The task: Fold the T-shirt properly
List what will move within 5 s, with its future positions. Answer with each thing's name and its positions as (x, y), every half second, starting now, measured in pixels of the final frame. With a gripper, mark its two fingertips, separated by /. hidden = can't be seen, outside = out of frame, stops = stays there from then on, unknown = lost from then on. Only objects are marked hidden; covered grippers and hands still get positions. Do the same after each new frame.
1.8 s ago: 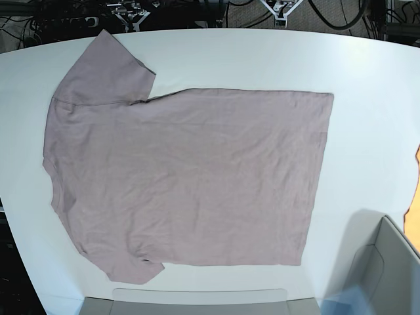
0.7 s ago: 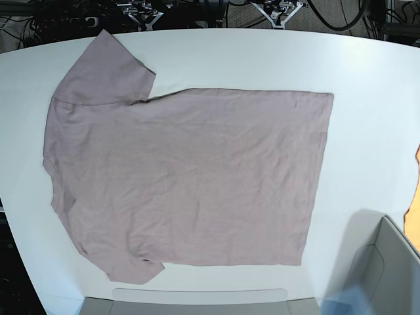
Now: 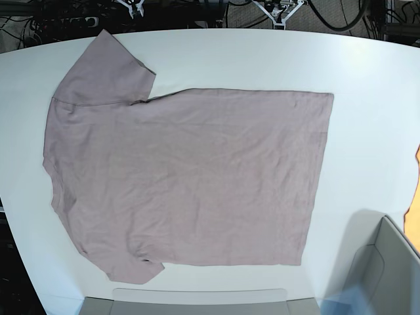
robot's left gripper: (269, 4)/(269, 4) outside outside outside outside (331, 22)/(331, 22) (338, 62)/(338, 62) (343, 78)/(342, 78) (330, 88)/(329, 88) (319, 94)/(313, 94) (335, 112)/(327, 116)
robot's right gripper: outside outside outside outside (116, 25)/(115, 25) (119, 69)/(118, 69) (123, 69)/(113, 75) (83, 70)/(73, 72) (68, 72)/(61, 71) (96, 72)/(89, 72) (96, 74)/(88, 74)

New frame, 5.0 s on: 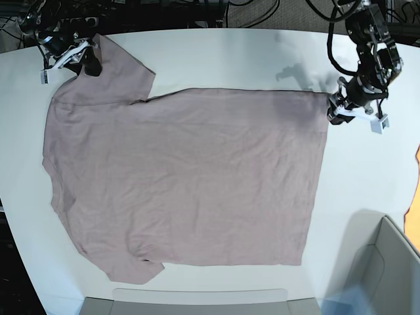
mauve T-shirt: (179, 170) (179, 170) (178, 171) (182, 158) (193, 142) (194, 154) (195, 166) (196, 174) stops
robot's left gripper: (335, 112)/(327, 116) (331, 97)/(323, 102) (313, 97)/(312, 97) (334, 87)/(334, 87) (352, 79)/(352, 79) (352, 116)/(351, 116) (344, 139)/(343, 139) (340, 153)/(340, 153) (347, 157)/(343, 160) (327, 156)/(327, 156) (298, 141)/(298, 141)
robot's right gripper: (96, 74)/(88, 74) (96, 76)/(89, 76) (94, 77)/(91, 77) (84, 68)/(84, 68) (70, 69)/(70, 69) (66, 106)/(66, 106) (75, 139)/(75, 139) (77, 162)/(77, 162) (79, 170)/(72, 171) (70, 159)/(61, 162) (72, 147)/(71, 147)

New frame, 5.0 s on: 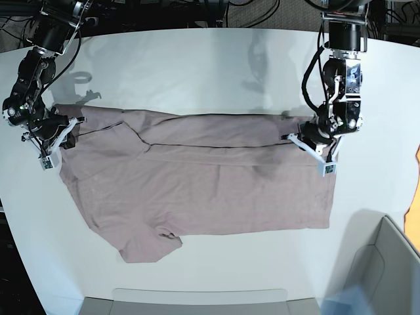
mauve T-shirt: (194, 177) (201, 164) (206, 133) (211, 120) (211, 117) (211, 117) (213, 112) stops
robot's left gripper: (298, 141)/(298, 141) (313, 100)/(312, 100) (316, 63)/(315, 63) (331, 52)/(330, 52) (352, 80)/(351, 80) (347, 94)/(347, 94) (345, 94)/(344, 94) (339, 92)/(339, 92) (341, 100)/(341, 100) (360, 153)/(353, 155) (356, 162)/(349, 165)
robot's right gripper: (72, 147)/(71, 147) (81, 117)/(81, 117) (84, 84)/(84, 85) (85, 81)/(85, 81) (54, 121)/(54, 121) (107, 164)/(107, 164) (96, 146)/(96, 146) (108, 193)/(99, 197) (129, 185)/(121, 188) (137, 183)/(128, 187) (137, 183)/(128, 187)

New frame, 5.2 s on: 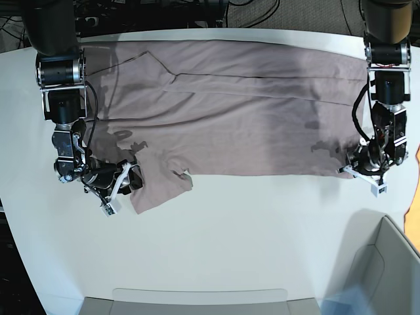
mauve T-shirt: (213, 112) (213, 112) (216, 112) (218, 112) (219, 102) (215, 96) (211, 90) (207, 84) stops
robot's left gripper: (350, 160)/(344, 162) (339, 160)/(336, 161) (355, 160)/(354, 161) (360, 162)/(359, 162) (367, 147)/(366, 147) (363, 125)/(363, 125) (365, 112)/(365, 112) (365, 97)/(361, 97) (361, 99)/(352, 98) (357, 97)/(347, 96) (347, 93)/(338, 91)
robot's right gripper: (137, 183)/(128, 187) (138, 184)/(134, 186) (138, 195)/(137, 196) (126, 192)/(125, 193) (109, 173)/(108, 174) (106, 142)/(105, 143) (88, 113)/(87, 114) (90, 97)/(89, 97) (105, 92)/(96, 99) (104, 88)/(95, 95) (104, 89)/(95, 96)

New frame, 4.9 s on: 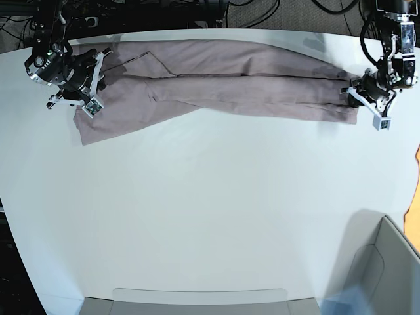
mauve T-shirt: (204, 83) (202, 83) (237, 84) (236, 84) (225, 85) (214, 86) (210, 86) (210, 86) (211, 86) (213, 86) (221, 86)
robot's left gripper: (352, 95)/(343, 94) (334, 85)/(332, 84) (386, 80)/(385, 80) (391, 91)/(389, 91) (358, 99)/(356, 99) (283, 89)/(281, 89) (254, 94)/(252, 94) (255, 91)/(253, 91) (262, 92)/(262, 92) stops
robot's right gripper: (102, 89)/(93, 96) (104, 89)/(95, 96) (105, 99)/(96, 106) (107, 99)/(98, 105) (107, 99)/(98, 105) (108, 99)/(99, 105) (111, 98)/(102, 105) (114, 98)/(105, 104) (95, 92)/(86, 95) (127, 96)/(120, 99) (159, 93)/(153, 96)

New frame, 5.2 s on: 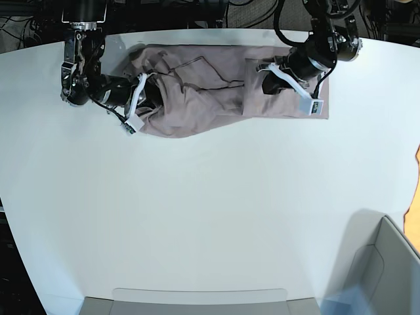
mauve T-shirt: (226, 87) (187, 103) (190, 102) (214, 98) (230, 96) (235, 95) (239, 94) stops
robot's left gripper: (262, 88)/(261, 88) (264, 84)/(264, 84) (271, 73)/(270, 73) (318, 60)/(318, 60) (320, 59)/(320, 59) (317, 57)/(317, 57) stops
robot's right gripper: (161, 100)/(160, 100) (102, 128)/(101, 128) (105, 139)/(104, 140) (187, 121)/(186, 122) (261, 97)/(260, 99) (284, 90)/(282, 96) (295, 104)/(290, 118) (246, 86)/(245, 87) (280, 87)/(280, 87) (263, 103)/(263, 103) (299, 111)/(299, 111)

